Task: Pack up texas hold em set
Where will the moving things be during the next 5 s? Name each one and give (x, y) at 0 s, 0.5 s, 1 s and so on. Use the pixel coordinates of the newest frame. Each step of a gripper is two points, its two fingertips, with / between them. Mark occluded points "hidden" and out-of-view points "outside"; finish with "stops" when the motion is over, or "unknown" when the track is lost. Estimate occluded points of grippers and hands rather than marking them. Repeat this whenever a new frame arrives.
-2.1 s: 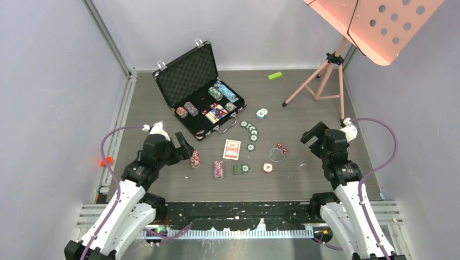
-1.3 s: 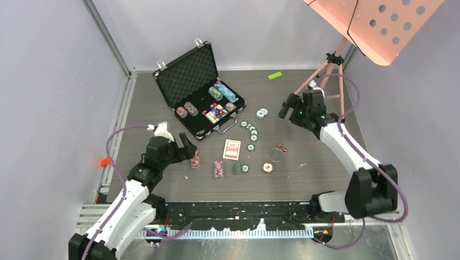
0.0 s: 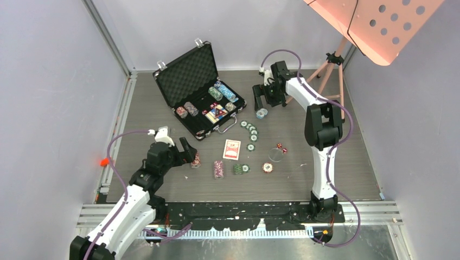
robot's right gripper: (255, 110)/(271, 106) (254, 113)/(269, 110) (252, 113)/(266, 110) (250, 115)/(264, 111) (254, 116)/(269, 111) (256, 117)/(266, 113) stops

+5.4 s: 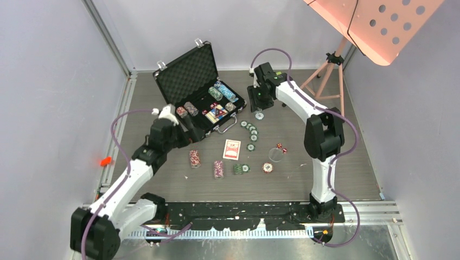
light blue poker chip stack: (257, 109) (248, 127) hidden hidden hidden hidden (229, 123) (231, 116) (234, 108) (237, 101) (236, 99)
robot's left gripper: (186, 138)/(203, 132) (207, 123)/(220, 115) (219, 127)/(228, 118) (225, 131)/(231, 122) (231, 133)/(235, 128) (234, 131)/(234, 131) (233, 127)/(233, 127) (237, 106)/(237, 106) (244, 99)/(244, 99) (242, 99)/(243, 100) (240, 97)/(241, 97)
robot's right gripper: (252, 111)/(260, 109) (243, 128)/(251, 125) (234, 131)/(241, 128) (231, 133)/(237, 129) (228, 134)/(235, 129) (228, 135)/(235, 131) (230, 138)/(245, 129) (263, 116)/(285, 113) (276, 115)/(299, 115) stops

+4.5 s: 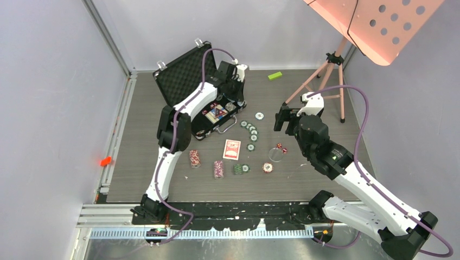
robot's left gripper: (242, 99)/(243, 99) (240, 97)/(240, 97) (235, 95)/(236, 95) (236, 94)/(237, 95) (236, 94)/(238, 96) (235, 93)/(239, 96) (222, 81)/(240, 89) (207, 97)/(228, 98) (199, 112)/(220, 112) (195, 115)/(216, 114) (193, 115)/(215, 114)
robot's right gripper: (277, 114)/(300, 114) (276, 114)/(299, 114) (276, 114)/(298, 114) (275, 114)/(298, 114) (275, 114)/(298, 114) (273, 114)/(296, 114) (272, 109)/(294, 112) (261, 111)/(282, 115) (255, 110)/(273, 115) (254, 113)/(270, 117) (253, 115)/(268, 119)

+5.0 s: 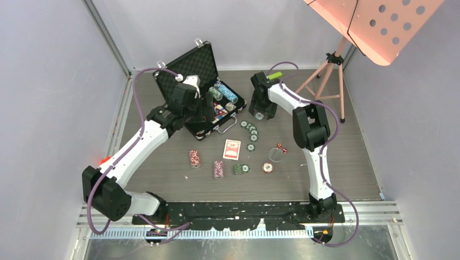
light blue and white poker chips: (259, 116) (260, 116) (260, 116) (263, 117) (261, 121) (250, 127) (248, 126) (247, 126) (244, 123) (236, 115) (235, 104)
robot's left gripper: (193, 114)/(215, 113) (192, 115)/(213, 114) (187, 121)/(208, 117) (195, 123)/(214, 118) (216, 115)/(231, 111) (229, 117)/(240, 110) (237, 120)/(245, 114) (242, 121)/(244, 119) (242, 121)/(242, 121) (238, 111)/(238, 111) (236, 96)/(237, 96)
robot's right gripper: (254, 115)/(267, 119) (256, 116)/(266, 118) (257, 116)/(264, 118) (260, 118)/(267, 121) (260, 121)/(268, 122) (245, 126)/(252, 125) (239, 124)/(246, 123) (238, 124)/(245, 123) (233, 124)/(249, 121) (255, 118)/(273, 117) (266, 122)/(285, 123)

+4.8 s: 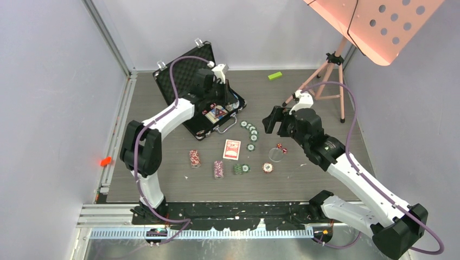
robot's left gripper: (237, 100)/(237, 100) (241, 93)/(241, 93) (240, 96)/(241, 96) (238, 97)/(240, 99) (236, 94)/(238, 96) (236, 92)/(241, 97) (237, 91)/(244, 99) (235, 94)/(242, 103) (233, 93)/(240, 101) (231, 91)/(236, 96) (229, 90)/(234, 95)

